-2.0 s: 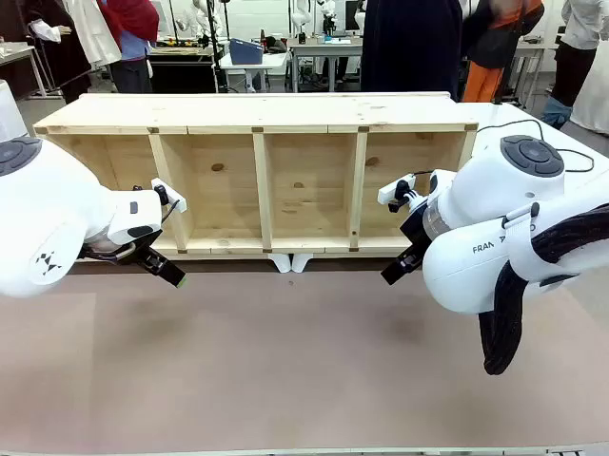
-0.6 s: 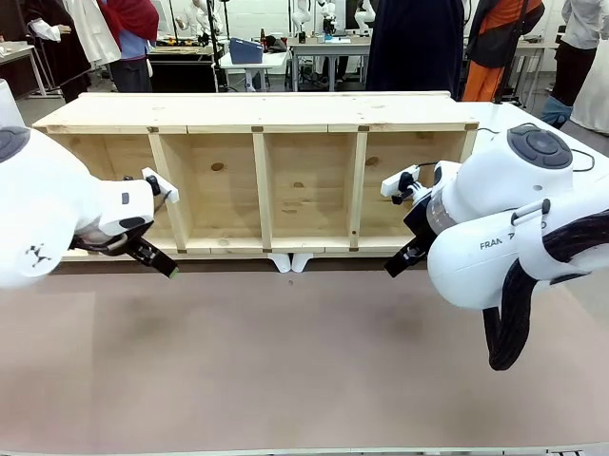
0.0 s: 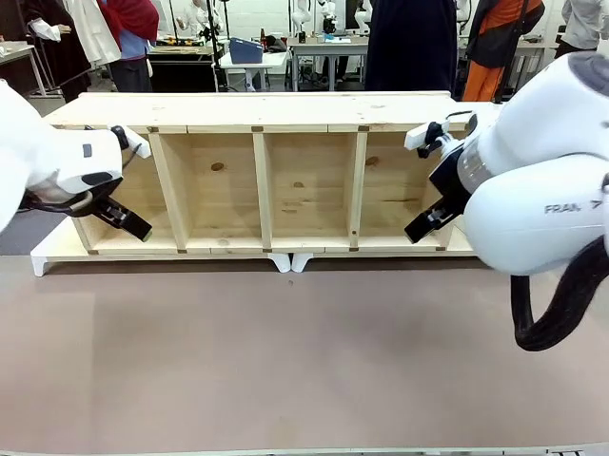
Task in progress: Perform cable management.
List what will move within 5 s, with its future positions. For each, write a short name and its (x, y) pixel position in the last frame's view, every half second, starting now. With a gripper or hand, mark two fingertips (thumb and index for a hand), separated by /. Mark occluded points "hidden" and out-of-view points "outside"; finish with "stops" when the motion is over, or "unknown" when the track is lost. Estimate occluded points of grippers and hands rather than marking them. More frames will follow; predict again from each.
black power cable with plug: hidden (550, 152) (546, 151) (539, 149) (533, 147) (533, 147) (533, 147) (531, 147) (519, 149) (495, 157) (462, 171)
robot's left gripper: (149, 236)/(112, 214) (112, 203)/(69, 179) (44, 178)/outside (4, 178)/outside stops
robot's right gripper: (450, 215)/(413, 237) (507, 176)/(460, 198) (569, 161)/(513, 181) (596, 176)/(537, 194) stops

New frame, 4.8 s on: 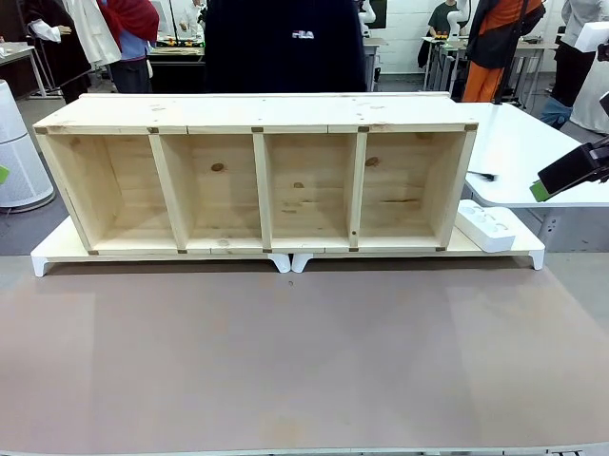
black power cable with plug: (462, 171) hidden hidden hidden hidden (228, 270) (228, 278) (229, 290) (230, 297) stops

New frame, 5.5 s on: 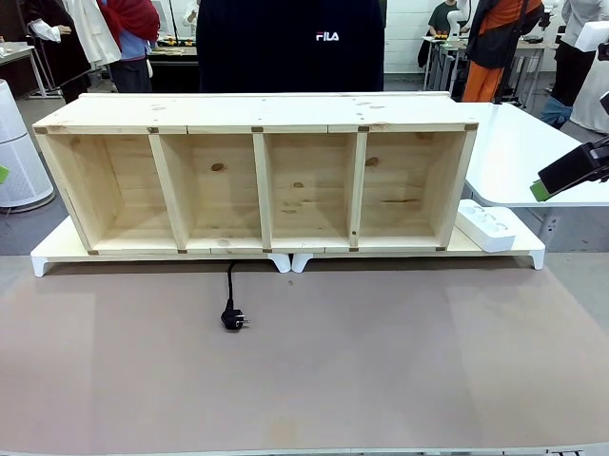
robot's right gripper: (596, 176)/(537, 194) (555, 166)/(499, 190) (451, 166)/(397, 186) (371, 193)/(313, 205) (323, 212)/(268, 220) (296, 241)/(246, 252) (271, 254)/(222, 261) (267, 254)/(218, 260) (268, 254)/(219, 259) (262, 261)/(213, 264) (252, 285)/(204, 282)

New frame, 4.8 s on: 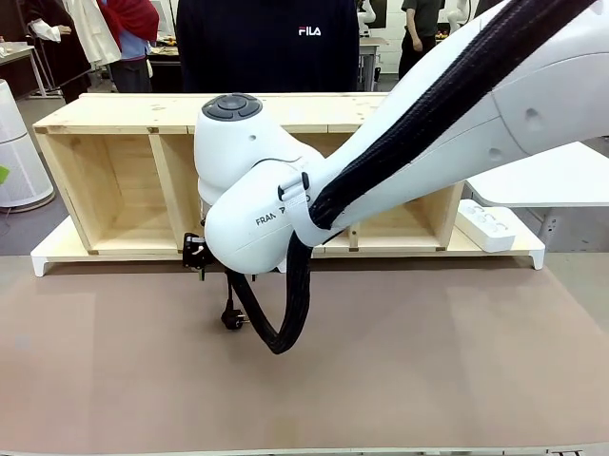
robot's right gripper: (252, 277)/(204, 277) (253, 302)/(206, 298) (246, 309)/(201, 308) (248, 306)/(203, 309) (243, 308)/(209, 311) (244, 308)/(209, 311) (237, 312)/(220, 314) (235, 313)/(228, 314) stops

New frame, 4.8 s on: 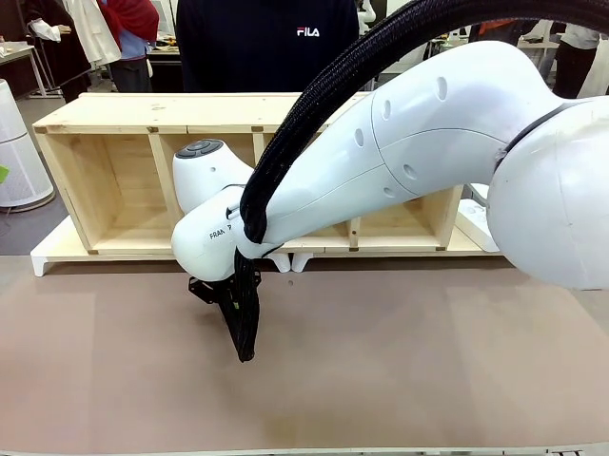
black power cable with plug: (231, 298) (231, 298) (231, 298) (226, 295) (243, 300) (258, 304) (282, 305) (301, 306) (307, 305) stops
robot's right gripper: (235, 313)/(228, 313) (235, 313)/(228, 313) (235, 313)/(227, 314) (228, 314)/(220, 315) (241, 324)/(233, 325) (262, 329)/(252, 330) (288, 336)/(279, 336) (321, 332)/(312, 331) (325, 331)/(316, 330) stops

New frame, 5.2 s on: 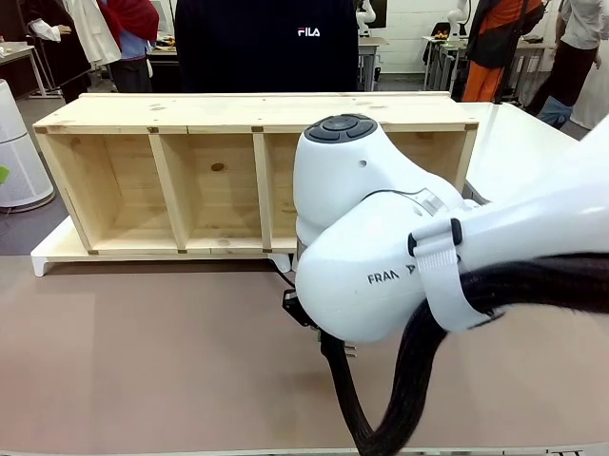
black power cable with plug: (311, 309) (344, 300) (371, 263) (393, 246) (402, 234) (407, 223) (415, 221) (413, 205) (417, 204) (415, 208) (412, 215)
human hand: outside outside outside outside outside outside (471, 166)/(470, 174) (499, 145)/(503, 155) (498, 128)/(506, 142) (492, 122)/(500, 136) (493, 122)/(500, 137)
robot's right gripper: (333, 341)/(324, 340) (380, 341)/(370, 340) (439, 288)/(429, 286) (486, 261)/(476, 258) (525, 237)/(515, 235) (522, 219)/(513, 218) (540, 214)/(530, 212) (531, 188)/(522, 187) (540, 171)/(531, 170) (535, 169)/(526, 168) (529, 169)/(520, 168)

